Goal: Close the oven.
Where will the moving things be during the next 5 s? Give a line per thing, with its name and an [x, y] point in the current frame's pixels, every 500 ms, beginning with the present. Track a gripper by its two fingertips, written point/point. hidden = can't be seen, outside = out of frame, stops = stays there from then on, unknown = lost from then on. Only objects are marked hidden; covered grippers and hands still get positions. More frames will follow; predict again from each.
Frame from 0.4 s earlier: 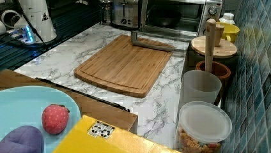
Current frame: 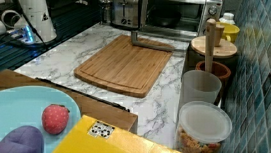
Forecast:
robot gripper: outside outside outside outside [158, 30]/[161, 25] [156, 33]/[159, 29] [152, 38]/[155, 35] [150, 43]/[153, 40] [155, 43]/[158, 41] [160, 44]/[163, 42] [161, 45]/[163, 43]

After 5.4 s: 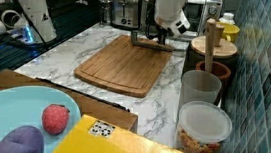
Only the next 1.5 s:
toaster oven glass door: [164, 41] [167, 30] [169, 22] [171, 17]
robot gripper: [160, 46]/[163, 44] [161, 30]/[163, 27] [161, 20]/[163, 18] outside

